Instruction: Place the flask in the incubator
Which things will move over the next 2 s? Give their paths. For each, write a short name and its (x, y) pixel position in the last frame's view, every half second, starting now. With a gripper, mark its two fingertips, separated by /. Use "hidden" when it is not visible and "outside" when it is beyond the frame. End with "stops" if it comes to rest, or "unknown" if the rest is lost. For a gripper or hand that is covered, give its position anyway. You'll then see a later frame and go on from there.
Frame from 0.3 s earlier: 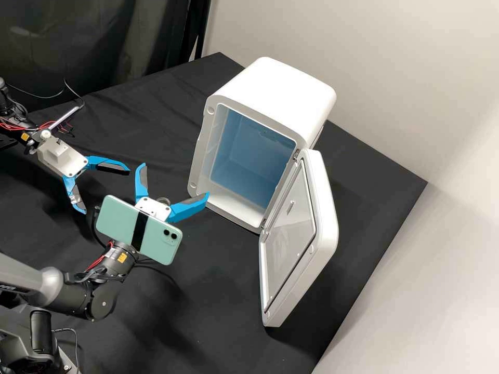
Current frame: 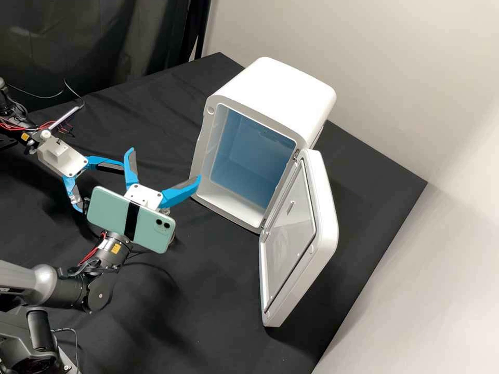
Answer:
right gripper: (133, 148)/(200, 175) (121, 156)/(189, 176) (112, 166)/(180, 179) (115, 180)/(182, 189) (123, 188)/(189, 199)

